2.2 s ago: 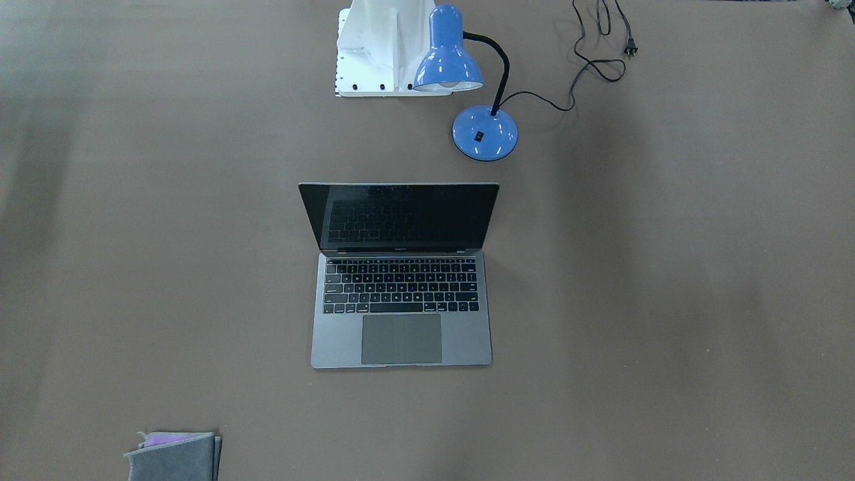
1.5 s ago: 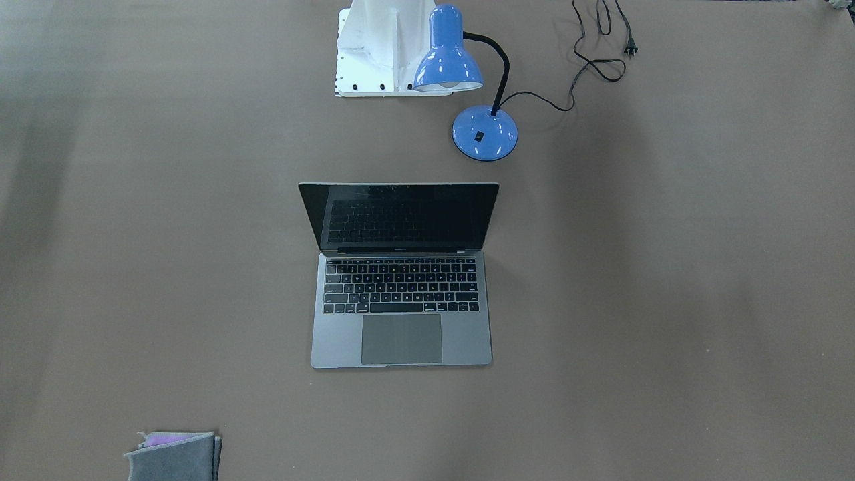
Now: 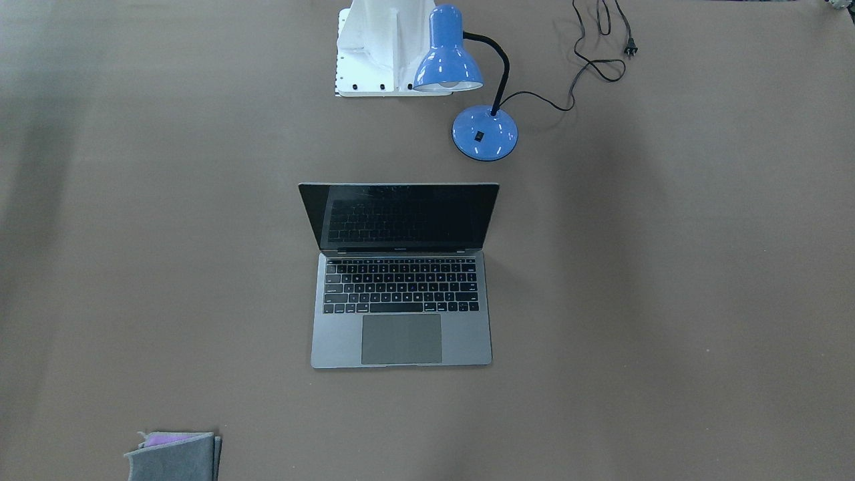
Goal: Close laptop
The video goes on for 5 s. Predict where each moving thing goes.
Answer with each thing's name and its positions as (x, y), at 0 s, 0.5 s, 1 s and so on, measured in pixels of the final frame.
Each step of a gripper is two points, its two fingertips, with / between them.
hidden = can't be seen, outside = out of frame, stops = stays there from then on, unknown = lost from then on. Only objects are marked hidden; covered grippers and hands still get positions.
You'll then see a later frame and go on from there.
robot's left gripper: outside outside outside outside (812, 211)/(802, 206) (685, 199)/(685, 199) (591, 179)/(591, 179) (525, 165)/(525, 165) (491, 161)/(491, 161) (481, 159)/(481, 159) (475, 163)/(475, 163)
robot's right gripper: outside outside outside outside (0, 174)/outside (93, 173)/(93, 173) (200, 162)/(200, 162) (263, 144)/(263, 144) (308, 145)/(308, 145) (319, 154)/(319, 154) (322, 165)/(322, 165)

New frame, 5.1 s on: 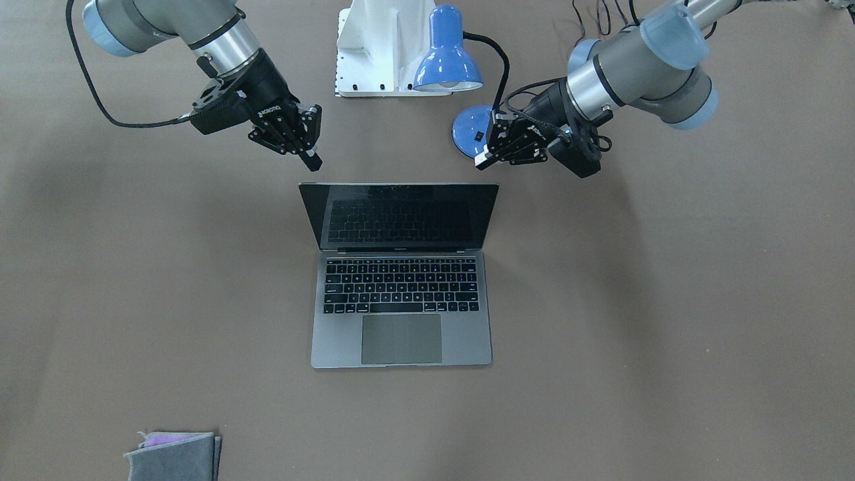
grey laptop: (399, 275) (399, 277) (399, 280) (399, 289) (400, 299) (401, 306) stops
robot's left gripper: (474, 168)/(474, 168) (473, 174)/(473, 174) (471, 183)/(471, 183) (471, 202)/(471, 202) (471, 228)/(471, 228) (474, 269)/(474, 269) (477, 303)/(477, 303) (483, 335)/(483, 335) (489, 346)/(489, 346) (479, 337)/(479, 337) (500, 296)/(496, 295)
robot's right gripper: (319, 169)/(319, 169) (310, 183)/(310, 183) (302, 199)/(302, 199) (307, 216)/(307, 216) (308, 243)/(308, 243) (308, 270)/(308, 270) (312, 288)/(312, 288) (315, 310)/(315, 310) (314, 328)/(314, 328) (311, 325)/(311, 325) (244, 312)/(241, 312)

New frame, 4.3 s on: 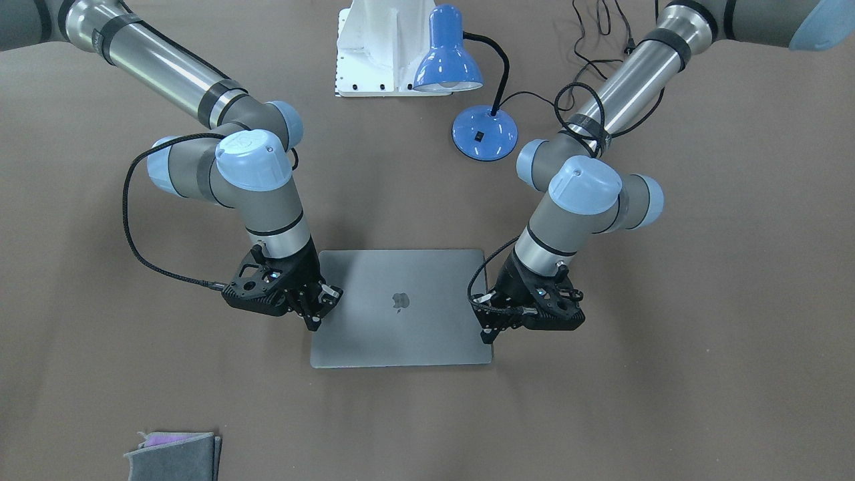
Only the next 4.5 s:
robot's left gripper: (485, 344)/(485, 344) (481, 310)/(481, 310) (572, 279)/(541, 275) (764, 239)/(698, 227) outside/(854, 187) outside outside outside outside outside
robot's right gripper: (316, 328)/(316, 328) (275, 314)/(274, 314) (176, 316)/(149, 317) outside outside outside outside outside outside outside

